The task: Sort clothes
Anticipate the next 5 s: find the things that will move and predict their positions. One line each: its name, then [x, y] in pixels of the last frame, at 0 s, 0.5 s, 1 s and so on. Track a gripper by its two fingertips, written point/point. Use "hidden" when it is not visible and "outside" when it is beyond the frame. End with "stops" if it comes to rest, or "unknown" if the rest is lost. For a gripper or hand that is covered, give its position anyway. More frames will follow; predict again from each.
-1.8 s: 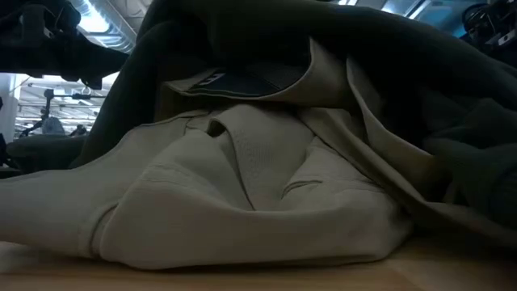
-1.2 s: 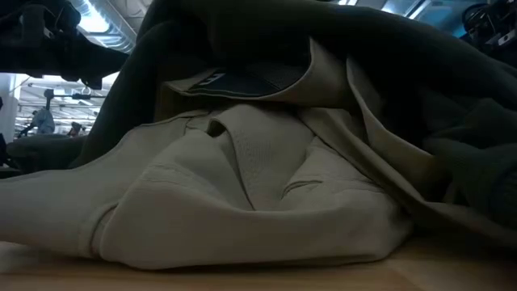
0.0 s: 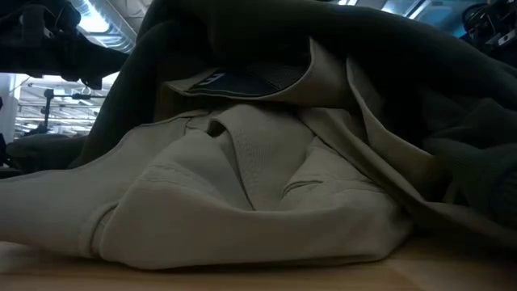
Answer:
dark green sweater: [303, 91] [303, 91] [303, 91] [303, 91] [303, 91] [303, 91] [302, 91] [296, 90] [290, 86] [292, 80] [271, 63]
khaki trousers: [246, 176] [246, 176] [246, 176] [246, 176] [246, 176] [246, 176] [245, 177] [238, 178] [227, 178] [242, 163] [289, 107]
robot's right gripper: [405, 64]/[404, 65] [405, 64]/[404, 65] [407, 38]/[406, 41] outside outside [417, 83]/[399, 90] [387, 92]/[368, 100] [404, 50]/[375, 73] [381, 51]/[353, 68] [356, 102]/[354, 101] outside

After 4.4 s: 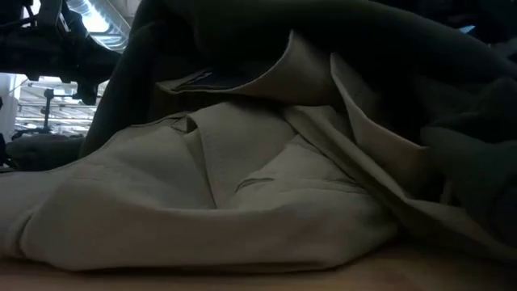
dark green sweater: [296, 83] [275, 67] [271, 67] [315, 117] [317, 116] [317, 116] [317, 116] [316, 116] [312, 112] [311, 104] [331, 92]
khaki trousers: [233, 175] [279, 118] [318, 91] [323, 156] [323, 154] [323, 154] [323, 154] [323, 155] [324, 154] [325, 149] [327, 144]
robot's right gripper: [357, 109]/[347, 107] outside outside [329, 5]/[325, 7] [367, 32]/[352, 35] outside/[374, 4] [357, 50]/[348, 50] [349, 39]/[348, 39] outside outside outside

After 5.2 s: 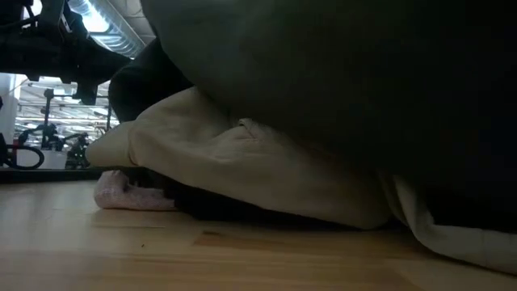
dark green sweater: [338, 86] [334, 91] [332, 99] [332, 99] [332, 99] [332, 99] [332, 99] [331, 100] [335, 96] [343, 87] [357, 65]
robot's right gripper: outside [278, 2]/[284, 1] outside outside outside outside [296, 19]/[284, 20] [296, 65]/[279, 50] [267, 67]/[254, 48] [258, 46]/[258, 44] outside

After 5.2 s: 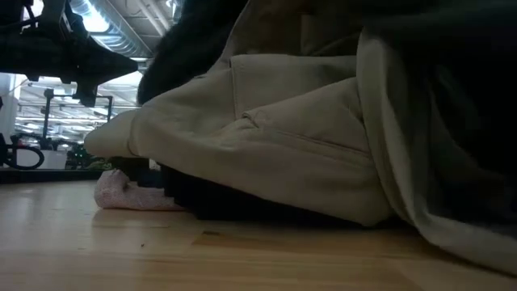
dark green sweater: [364, 53] [314, 53] [272, 53] [260, 53] [258, 54] [258, 54] [258, 54] [254, 56] stops
robot's right gripper: outside outside [270, 17]/[274, 17] [316, 19]/[320, 20] [340, 95]/[343, 96] [328, 115]/[332, 115] [329, 82]/[330, 81] outside outside [240, 6]/[242, 9] [309, 5]/[312, 8]

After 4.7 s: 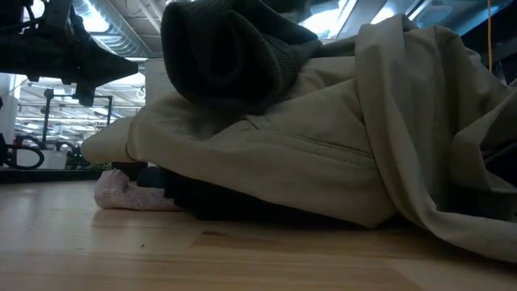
robot's right gripper: [259, 3]/[262, 8] [321, 11]/[323, 13] [343, 43]/[345, 45] [345, 100]/[345, 99] [328, 96]/[327, 98] [336, 87]/[337, 87] [299, 21]/[300, 22] [311, 27]/[312, 27] [338, 56]/[326, 49] [309, 57]/[302, 39] [328, 61]/[321, 42]

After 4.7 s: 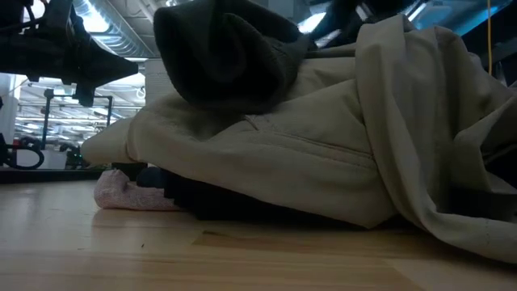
dark green sweater: [248, 56] [250, 55] [252, 54] [260, 53] [271, 53] [267, 56] [264, 60] [263, 61] [257, 54] [270, 48] hidden
robot's left gripper: [137, 70]/[137, 69] [137, 70]/[137, 69] [137, 70]/[137, 69] [137, 70]/[137, 69] [137, 71]/[137, 70] [137, 71]/[137, 70] [138, 73]/[138, 71] [139, 80]/[139, 79] [139, 82]/[140, 81] [140, 82]/[140, 81] [140, 76]/[140, 76]
robot's right gripper: [312, 61]/[306, 45] [317, 53]/[309, 35] [293, 59]/[282, 41] [277, 21]/[276, 20] outside [304, 45]/[308, 43] [289, 43]/[293, 34] [265, 41]/[260, 36] [248, 51]/[248, 48] [269, 16]/[271, 15] [296, 32]/[299, 25]

